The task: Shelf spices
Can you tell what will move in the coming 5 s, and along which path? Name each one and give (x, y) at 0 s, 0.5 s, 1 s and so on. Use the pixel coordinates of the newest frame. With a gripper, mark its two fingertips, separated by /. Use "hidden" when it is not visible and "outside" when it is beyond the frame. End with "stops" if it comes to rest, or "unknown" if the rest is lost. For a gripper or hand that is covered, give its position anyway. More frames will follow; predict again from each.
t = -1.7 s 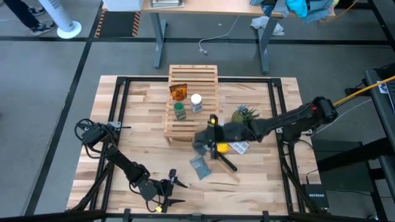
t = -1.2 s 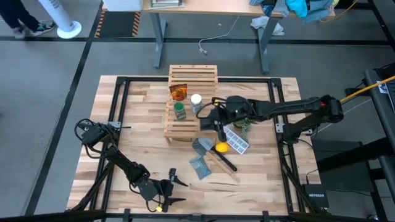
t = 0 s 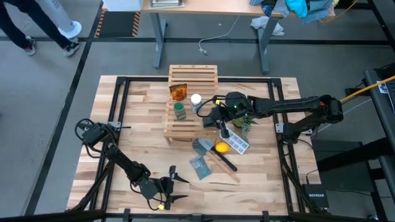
robot's left gripper: (190, 183)/(188, 195) (190, 183)/(188, 195) (186, 173)/(185, 186) (155, 139)/(155, 152) (148, 141)/(146, 153) (152, 149)/(147, 161) (161, 132)/(159, 144) (162, 129)/(161, 140) (162, 131)/(160, 142) (162, 128)/(161, 138) (162, 127)/(161, 138)
robot's right gripper: (204, 125)/(203, 120) (204, 128)/(202, 115) (216, 123)/(213, 108) (245, 137)/(238, 122) (264, 153)/(254, 139) (257, 155)/(248, 141) (251, 158)/(243, 144) (247, 160)/(239, 147) (242, 157)/(236, 143) (238, 149)/(235, 135) (238, 147)/(234, 134)

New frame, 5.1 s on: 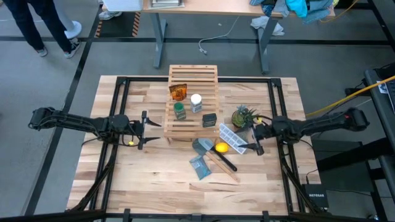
robot's left gripper: (162, 127)/(161, 138) (161, 128)/(160, 138) (158, 131)/(156, 141) (158, 129)/(157, 139) (154, 123)/(153, 135) stops
robot's right gripper: (238, 146)/(234, 133) (238, 144)/(235, 132) (237, 141)/(235, 129) (237, 140)/(235, 129) (241, 138)/(239, 125) (247, 135)/(244, 122) stops

